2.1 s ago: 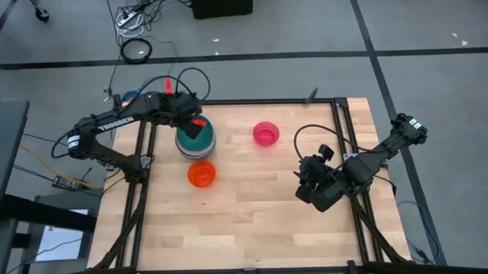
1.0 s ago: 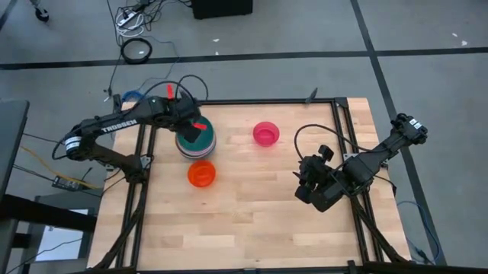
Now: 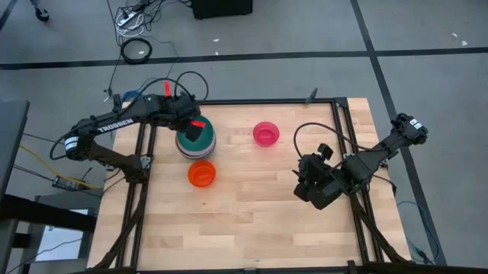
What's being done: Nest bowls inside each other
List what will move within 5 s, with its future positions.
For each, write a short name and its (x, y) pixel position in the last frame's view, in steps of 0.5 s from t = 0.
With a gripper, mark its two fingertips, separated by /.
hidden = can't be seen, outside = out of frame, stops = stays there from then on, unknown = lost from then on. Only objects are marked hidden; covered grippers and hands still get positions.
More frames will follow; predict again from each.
pink bowl: (266, 134) (266, 134) (266, 134) (266, 134) (266, 134) (266, 134) (266, 133) (233, 129) (199, 129) (196, 137) (196, 136)
robot's left gripper: (184, 122)/(186, 124) (182, 128)/(182, 129) (189, 128)/(190, 128) (184, 110)/(184, 111) (180, 114)/(181, 115) (182, 115)/(182, 116) (179, 115)/(180, 116) (178, 114)/(178, 115) (177, 115)/(178, 116) (177, 115)/(177, 116) (178, 144)/(178, 144)
robot's right gripper: (293, 171)/(298, 162) (293, 171)/(298, 162) (293, 170)/(298, 161) (271, 156)/(275, 150) (259, 145)/(263, 140) (260, 147)/(263, 142) (260, 145)/(260, 145) (228, 142)/(228, 142) (197, 145)/(197, 145) (199, 146)/(199, 141) (221, 157)/(222, 149)

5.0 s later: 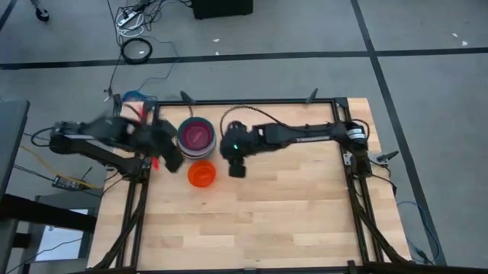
orange bowl: (201, 174) (201, 174) (201, 174) (201, 174) (201, 174) (202, 178) (206, 155) (200, 133) stops
robot's left gripper: (179, 148)/(180, 148) (196, 176)/(196, 176) (188, 173)/(189, 174) (187, 172)/(191, 174) (186, 173)/(191, 176) (192, 175)/(192, 176) (194, 147)/(194, 147) (189, 123)/(189, 123) (188, 122)/(188, 122) (188, 124)/(190, 125) (188, 125)/(190, 127)
robot's right gripper: (224, 158)/(224, 150) (265, 170)/(267, 160) (285, 178)/(288, 167) stops

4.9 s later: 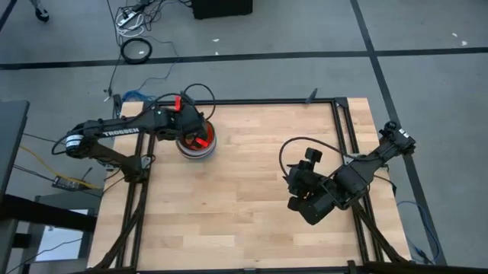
robot's left gripper: (188, 125)/(190, 127) (188, 125)/(190, 127) (222, 135)/(223, 138) (178, 115)/(178, 119) (156, 122)/(156, 126) (172, 137)/(171, 140) (188, 151)/(188, 154) (189, 152)/(188, 154) (188, 151)/(188, 153) (186, 147)/(186, 149) (190, 147)/(190, 150)
robot's right gripper: (284, 176)/(287, 167) (283, 177)/(285, 167) (259, 196)/(258, 184) (269, 129)/(264, 117) (320, 135)/(315, 124) (316, 152)/(312, 143) (304, 164)/(301, 155) (303, 164)/(300, 156) (326, 158)/(322, 149) (315, 160)/(312, 152) (307, 163)/(305, 155)

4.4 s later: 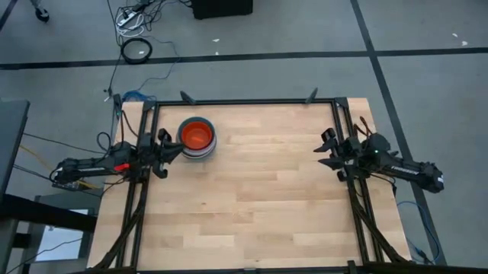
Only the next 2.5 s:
robot's right gripper: (318, 160)/(314, 152) (307, 163)/(305, 154) stops

